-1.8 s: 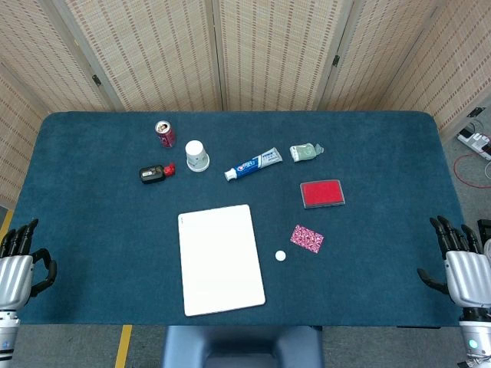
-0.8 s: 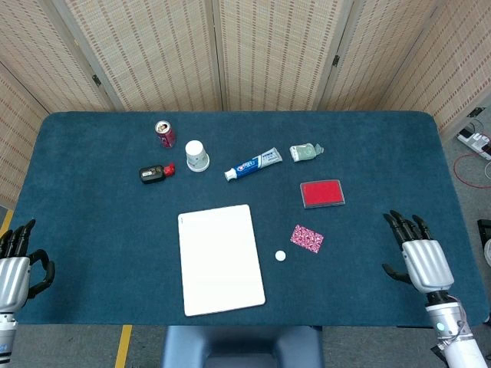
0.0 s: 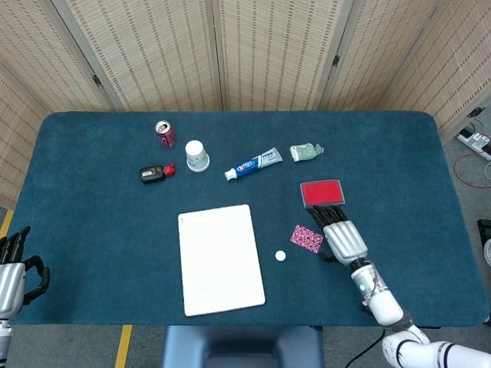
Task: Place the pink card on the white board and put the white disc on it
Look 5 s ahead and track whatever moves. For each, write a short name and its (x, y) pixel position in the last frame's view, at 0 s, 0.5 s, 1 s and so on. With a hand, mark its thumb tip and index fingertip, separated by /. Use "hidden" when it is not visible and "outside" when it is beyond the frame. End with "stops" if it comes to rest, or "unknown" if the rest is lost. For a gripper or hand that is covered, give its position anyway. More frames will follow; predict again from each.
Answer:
pink patterned card: (307, 239) (307, 239) (307, 239) (311, 235) (315, 231) (315, 231) (315, 231) (315, 231) (316, 231) (316, 233) (304, 235)
right robot hand: (320, 254)/(308, 209) (310, 251)/(298, 209) (307, 251)/(295, 211) (311, 246)/(302, 207) (323, 241)/(315, 202) (322, 245)/(315, 217) (320, 244)/(314, 218) (319, 243)/(314, 219) (319, 242)/(315, 220) (319, 244)/(315, 222) (311, 246)/(304, 223)

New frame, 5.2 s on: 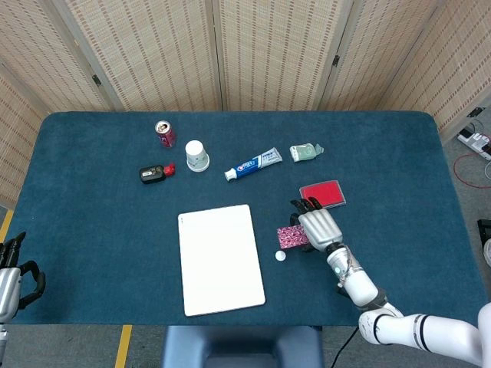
pink patterned card: (293, 236) (247, 247) (228, 255) stops
small white disc: (280, 255) (280, 255) (280, 255) (280, 255) (280, 255) (280, 255) (280, 255) (281, 255) (264, 252) (235, 255) (228, 255)
left robot hand: (41, 274)/(38, 278) (38, 276)/(33, 280) stops
right robot hand: (302, 247)/(292, 224) (257, 256)/(242, 232) (239, 261)/(217, 232) (263, 258)/(245, 231) (281, 265)/(267, 242) (283, 263)/(272, 246) (283, 262)/(274, 248) (284, 261)/(275, 248) (267, 258)/(258, 245) (239, 261)/(226, 245) (238, 260)/(218, 232)

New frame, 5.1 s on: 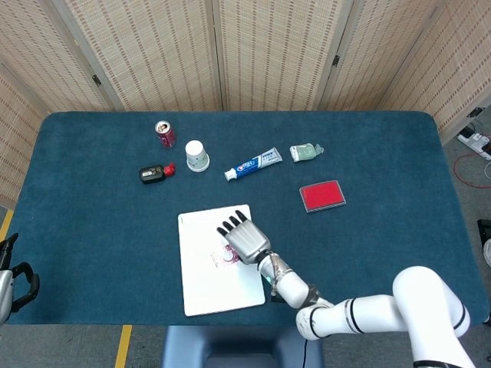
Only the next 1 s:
left robot hand: (36, 275)/(31, 279) (45, 268)/(41, 272) (58, 258)/(54, 262)
right robot hand: (239, 259)/(218, 229) (323, 234)/(310, 193) (405, 258)/(407, 212)

